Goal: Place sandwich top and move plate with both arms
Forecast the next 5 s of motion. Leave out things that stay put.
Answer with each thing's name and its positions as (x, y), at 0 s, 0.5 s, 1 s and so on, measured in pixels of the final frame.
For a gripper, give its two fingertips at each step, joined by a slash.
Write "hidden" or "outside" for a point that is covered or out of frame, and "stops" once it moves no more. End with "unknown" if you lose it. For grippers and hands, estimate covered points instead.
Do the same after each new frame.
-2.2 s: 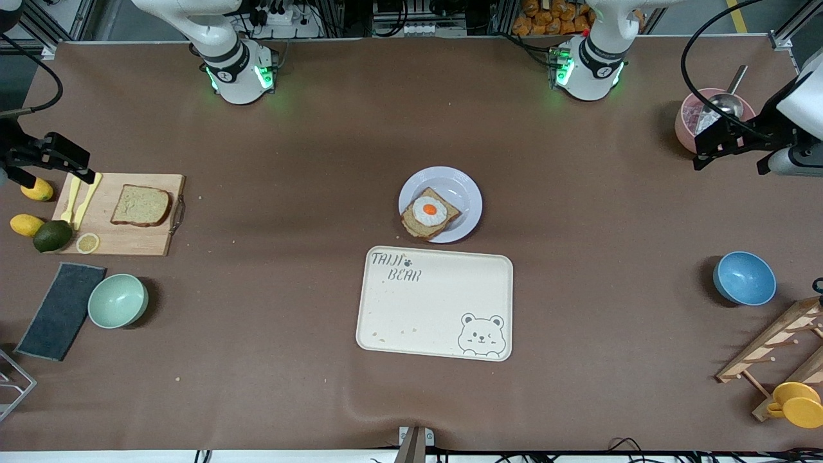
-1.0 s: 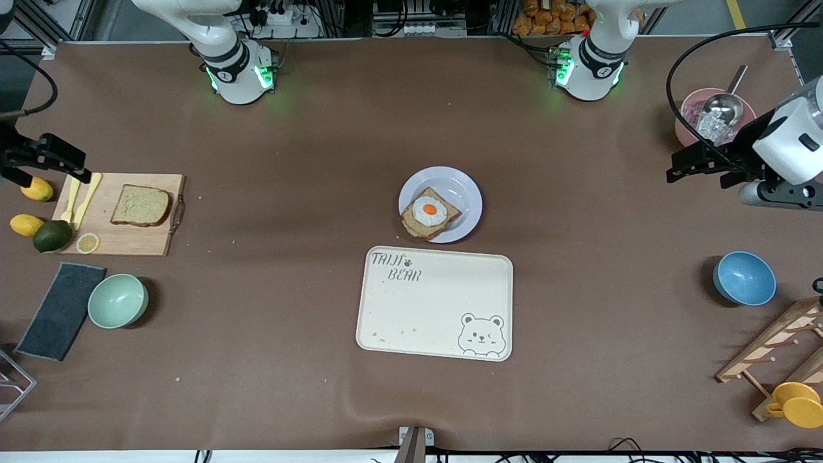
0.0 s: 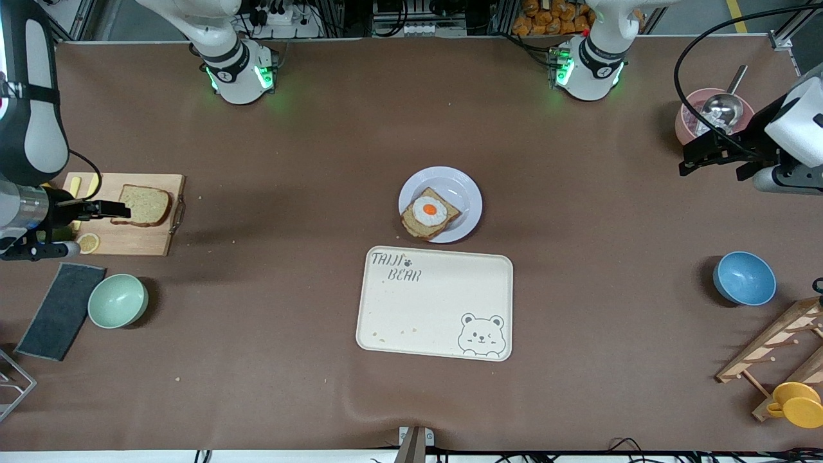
plain bread slice: (141, 206) (141, 206) (141, 206) (141, 206) (143, 205) (144, 204) (146, 203) (193, 210) (273, 213) (345, 198) (414, 180)
robot's right gripper: (89, 216)/(127, 213) (86, 207)/(110, 203) (92, 206)/(116, 200) (98, 204)/(117, 200) (119, 204)/(130, 203) (134, 203)/(138, 202) (133, 201)/(135, 200) (178, 207)/(180, 207) (259, 211)/(261, 210) (347, 193)/(350, 192) (401, 171)/(404, 171)

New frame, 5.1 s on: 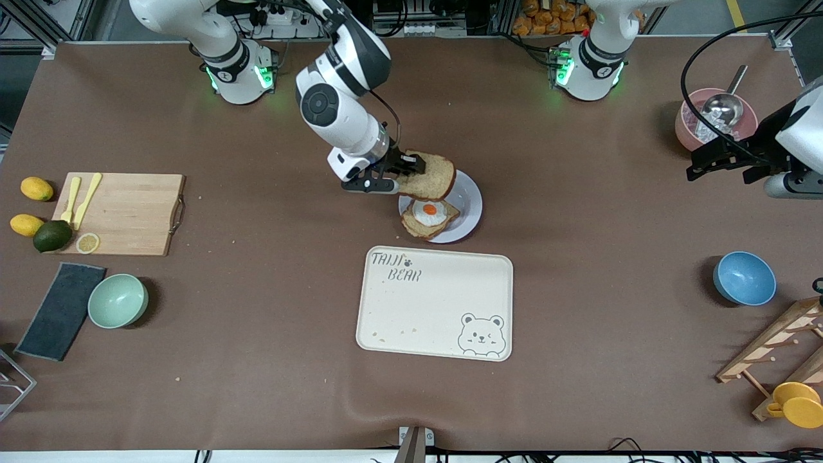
plain bread slice: (426, 176) (439, 196) (439, 202) stops
robot's left gripper: (690, 176)/(742, 179) (690, 176)/(742, 179) (689, 176)/(740, 179) (688, 176)/(739, 179) (678, 180)/(728, 182) (644, 190)/(682, 197) (598, 189)/(620, 203) (561, 187)/(576, 202) (512, 193)/(529, 205) (482, 197)/(500, 205) (473, 199)/(490, 207)
robot's right gripper: (405, 173)/(408, 173) (417, 191)/(420, 191) (416, 195)/(420, 196) (408, 192)/(426, 195) (391, 189)/(422, 198) (334, 192)/(369, 205) (255, 202)/(291, 214) (132, 217)/(168, 218) (64, 220)/(113, 216) (51, 179)/(100, 175) (52, 169)/(104, 165)

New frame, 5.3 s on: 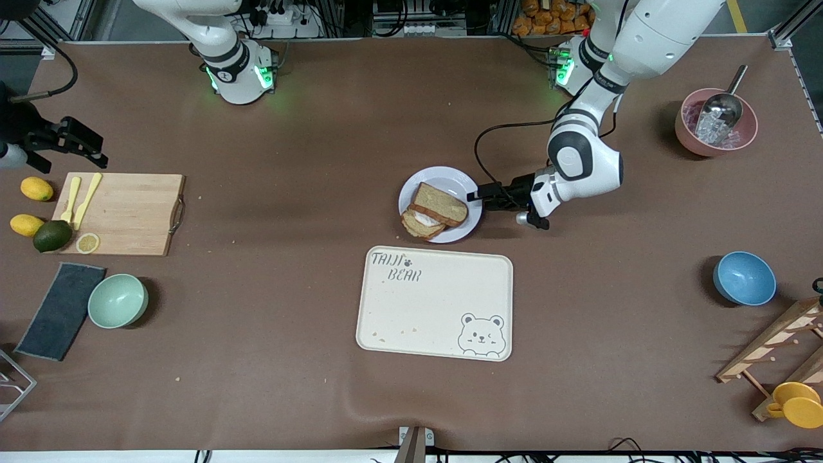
plain bread slice: (440, 205) (440, 205) (440, 210) (441, 219) (440, 240) (439, 281) (435, 299) (430, 302) (425, 305) stops
white round plate: (440, 205) (440, 205) (440, 209) (441, 217) (440, 237) (437, 277) (433, 294) (428, 298) (422, 302) stops
bread slice with fried egg: (430, 213) (430, 213) (430, 220) (430, 231) (431, 254) (431, 298) (428, 317) (423, 320) (418, 323) stops
robot's left gripper: (467, 198)/(484, 205) (466, 200)/(480, 206) (465, 203)/(466, 204) (467, 211)/(468, 211) (466, 221)/(468, 221) (462, 259)/(463, 259) (450, 283)/(451, 283) (444, 285)/(447, 285) (455, 295)/(469, 290) (483, 307)/(505, 303) (522, 327)/(547, 326)
robot's right gripper: (52, 169)/(104, 164) (39, 182)/(92, 179) (32, 188)/(87, 185) (25, 196)/(83, 191) (5, 193)/(63, 190) (7, 193)/(65, 190) stops

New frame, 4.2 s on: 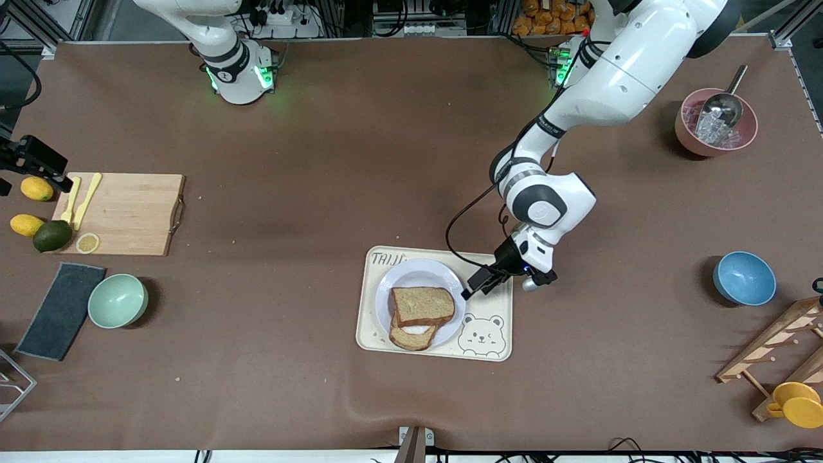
robot's left gripper: (465, 298)/(483, 293) (498, 315)/(522, 313) (531, 329)/(558, 329) (576, 332)/(608, 334) (600, 335)/(635, 338) (610, 316)/(645, 324) (616, 299)/(651, 308) (644, 267)/(682, 275) (703, 224)/(748, 228) (720, 179)/(772, 181) (697, 157)/(752, 160)

